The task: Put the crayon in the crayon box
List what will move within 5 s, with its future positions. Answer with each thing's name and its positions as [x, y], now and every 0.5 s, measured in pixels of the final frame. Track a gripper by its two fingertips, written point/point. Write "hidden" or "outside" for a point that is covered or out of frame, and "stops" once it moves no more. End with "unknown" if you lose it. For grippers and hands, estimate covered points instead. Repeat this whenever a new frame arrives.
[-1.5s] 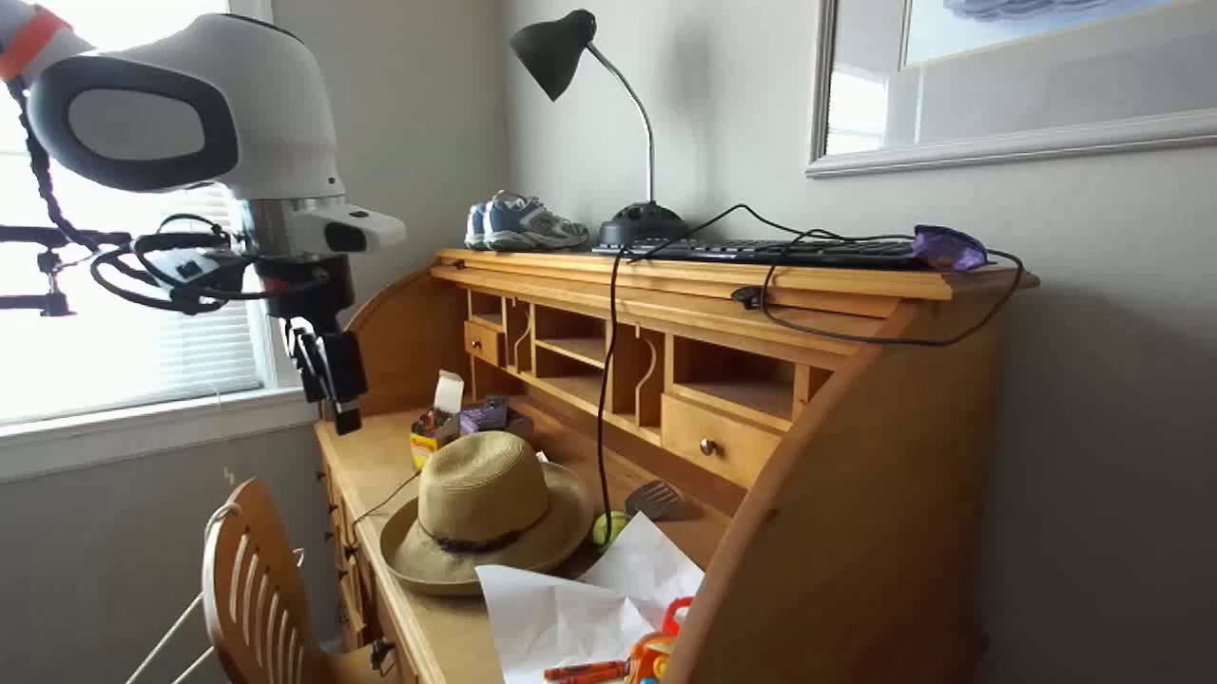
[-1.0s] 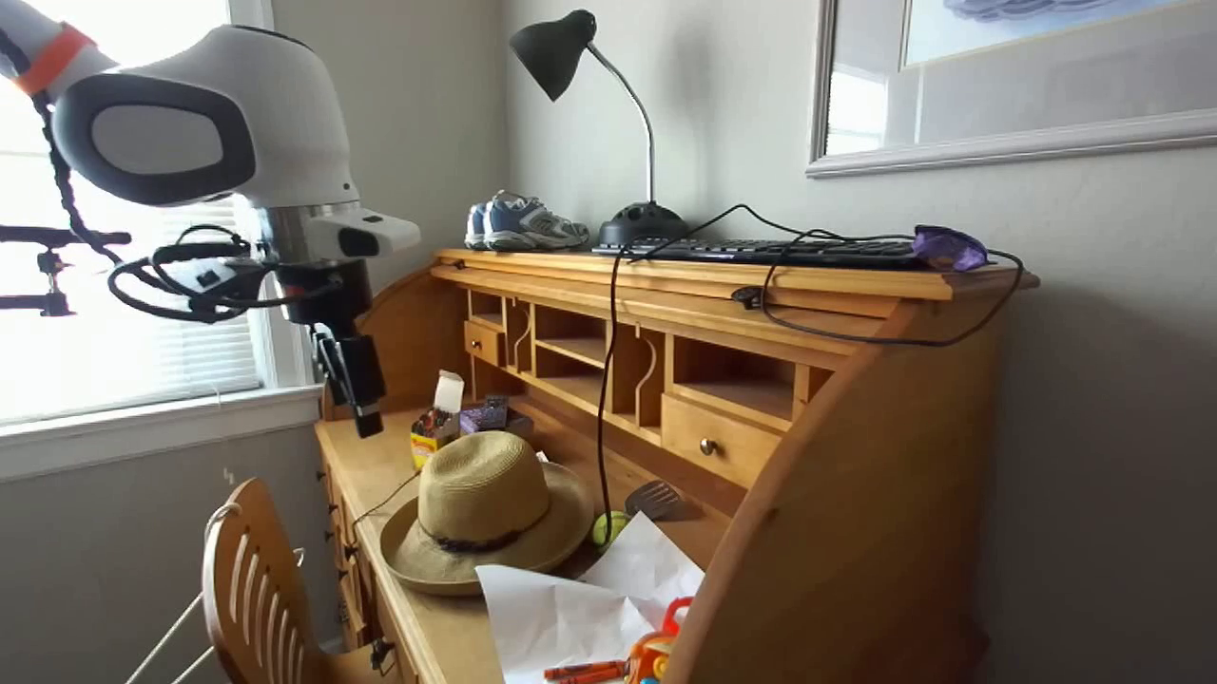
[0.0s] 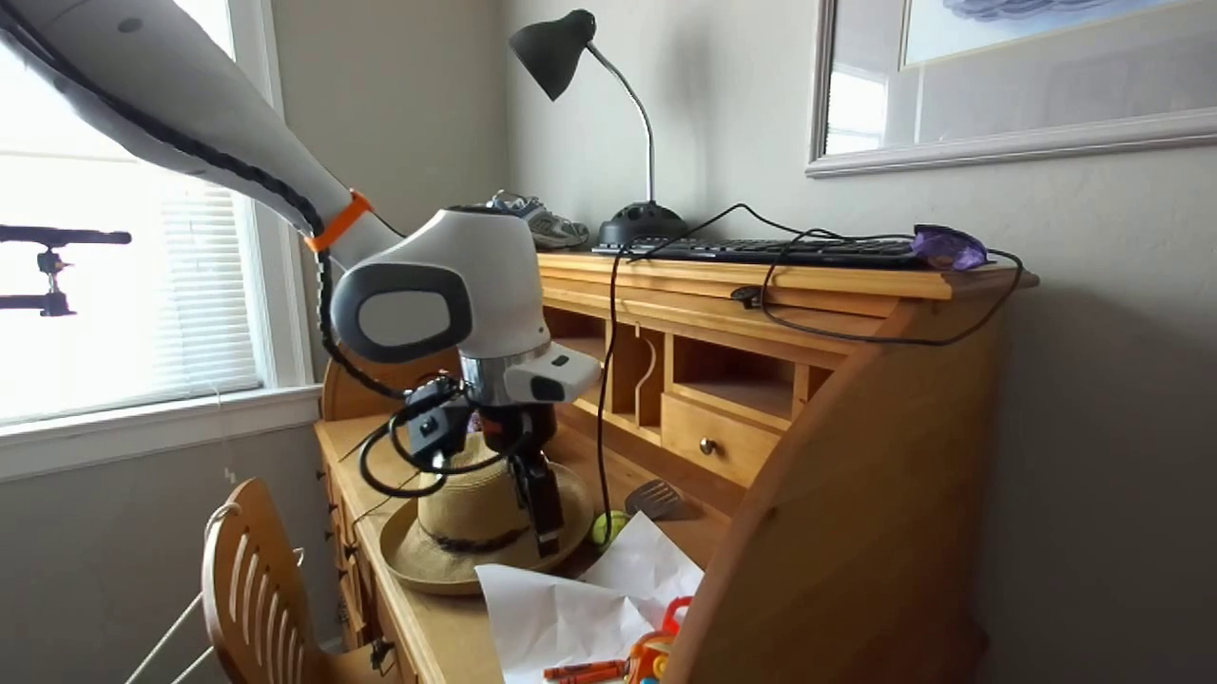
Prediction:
orange crayon: [586, 671] [586, 671] [586, 671] [586, 671] [597, 673] [611, 675] [623, 675] [628, 672] [622, 675] [611, 680] [603, 671]
gripper: [549, 552]/[527, 509] [587, 605]/[568, 553] [595, 614]/[577, 560] [599, 628]/[585, 575] [611, 648]/[605, 624] [621, 667]/[613, 633] [628, 659]/[618, 624] [632, 668]/[622, 647] [628, 682]/[612, 663] outside/[608, 671] [614, 680]/[604, 672]

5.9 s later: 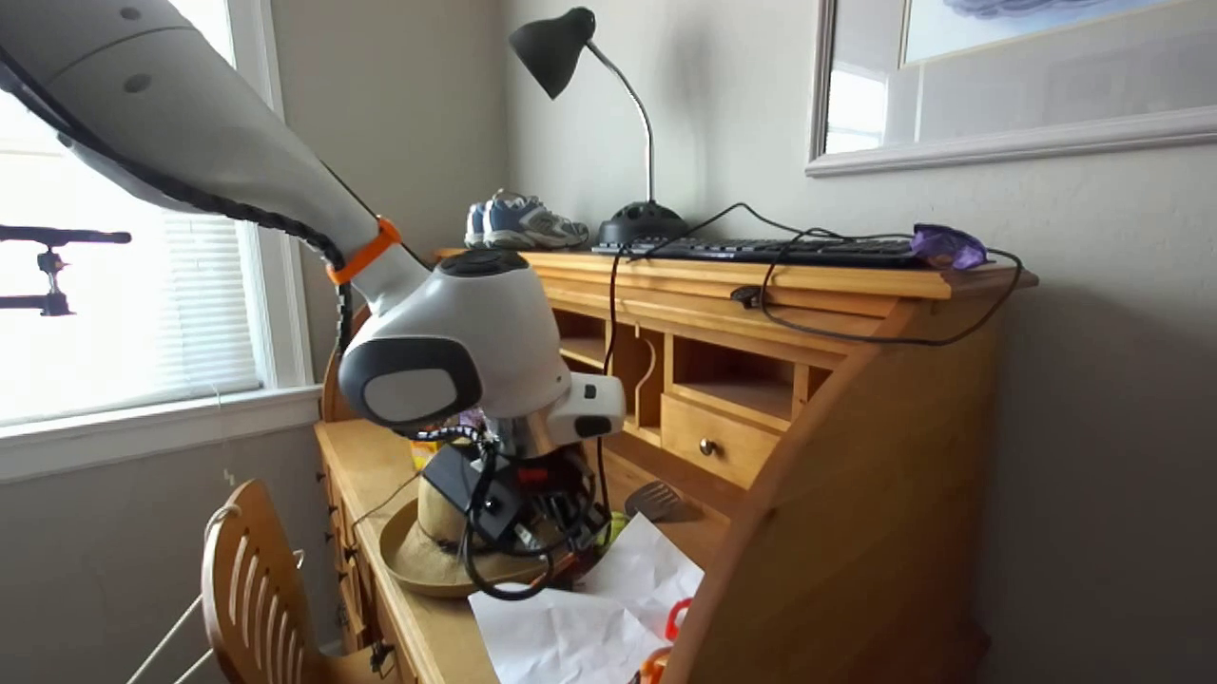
orange crayon: [572, 566] [508, 514] [444, 462] [394, 424] [374, 415] [371, 404] [374, 394] [373, 370] [391, 366] [415, 381] [417, 401]
gripper: [585, 556]/[579, 552] [514, 417]/[509, 415] [444, 388]/[438, 388] [386, 402]/[381, 401] [381, 393]/[376, 392] [388, 385]/[383, 383] [389, 382]/[384, 380] [383, 351]/[378, 350] [398, 345]/[392, 344] [427, 358]/[422, 357] [425, 387]/[420, 386]

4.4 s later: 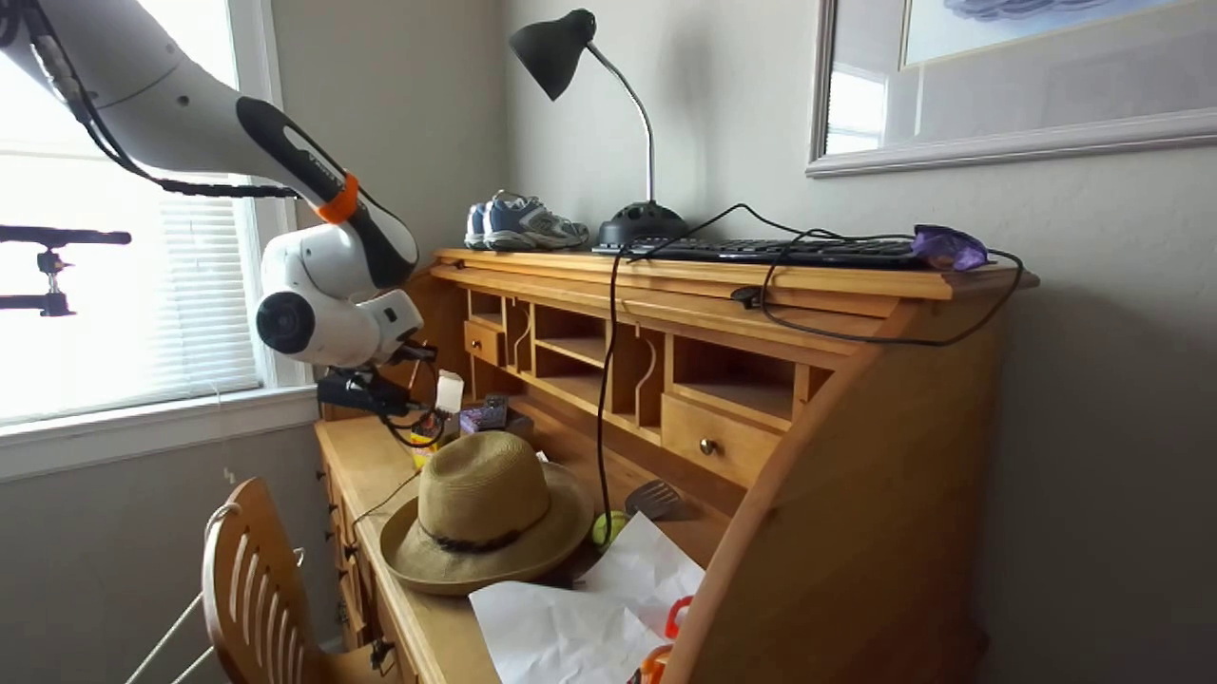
orange crayon: [415, 376] [417, 399] [418, 406] [425, 410] [429, 410] [427, 413] [426, 416] stops
gripper: [425, 356]/[420, 355] [425, 383]/[420, 382] [424, 394]/[419, 393] [430, 391]/[426, 391] stops

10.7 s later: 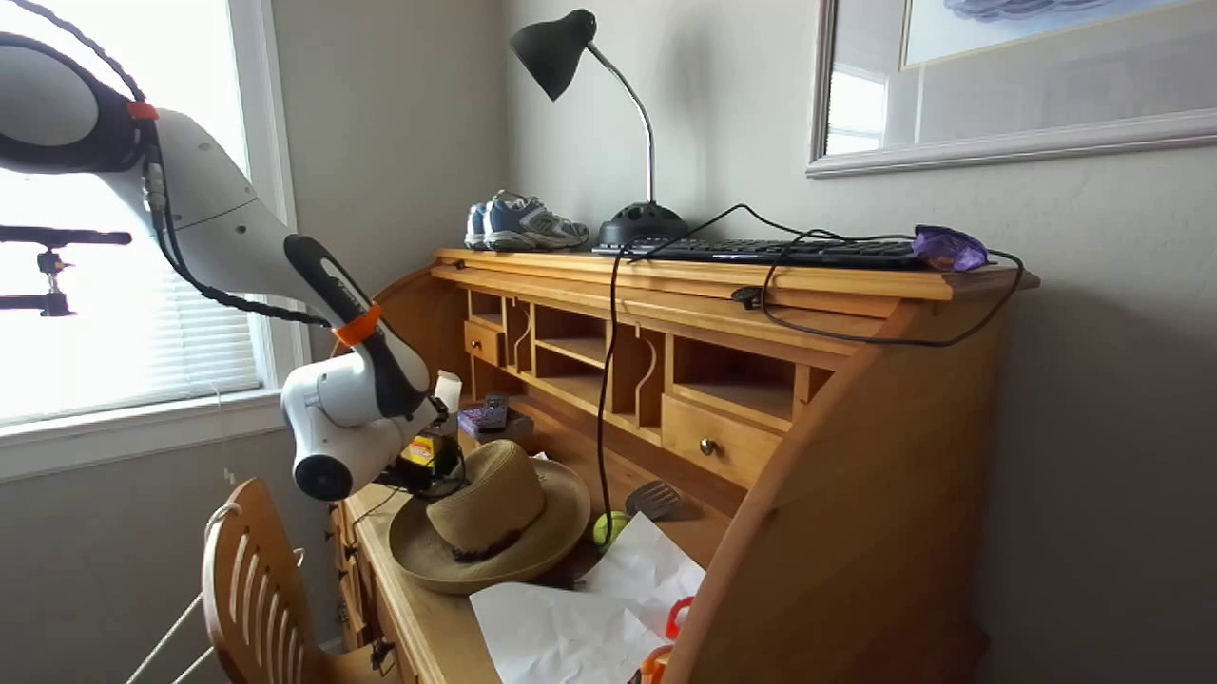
gripper: [429, 395]/[424, 394] [429, 392]/[424, 392] [427, 393]/[423, 392] [427, 395]/[422, 394] [426, 405]/[421, 404] [424, 412]/[418, 411] [433, 405]/[400, 400] [430, 386]/[388, 379] [415, 372]/[399, 370] [415, 379]/[415, 379] [425, 389]/[425, 389]

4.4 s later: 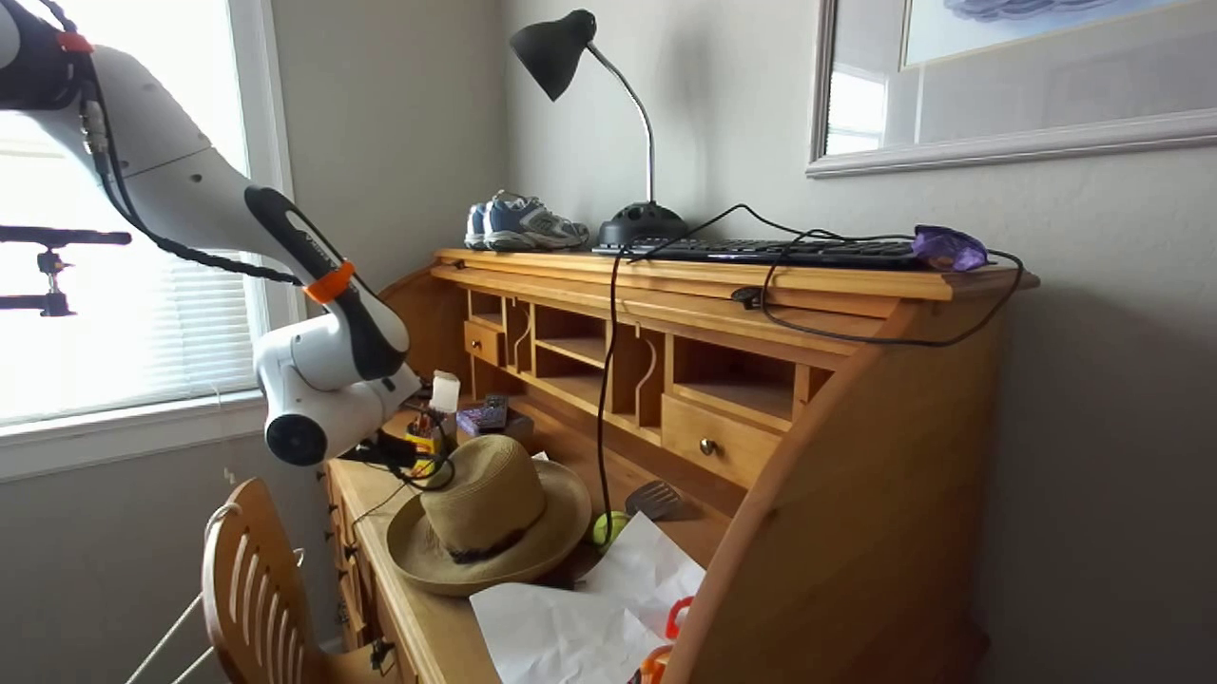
gripper: [414, 377]/[413, 377] [423, 388]/[423, 388] [430, 393]/[429, 393] [432, 403]/[432, 403] [431, 408]/[431, 408] [432, 398]/[432, 398] [425, 399]/[424, 399] [422, 399]/[422, 399] [415, 408]/[415, 408] [416, 412]/[416, 412] [404, 402]/[404, 402]

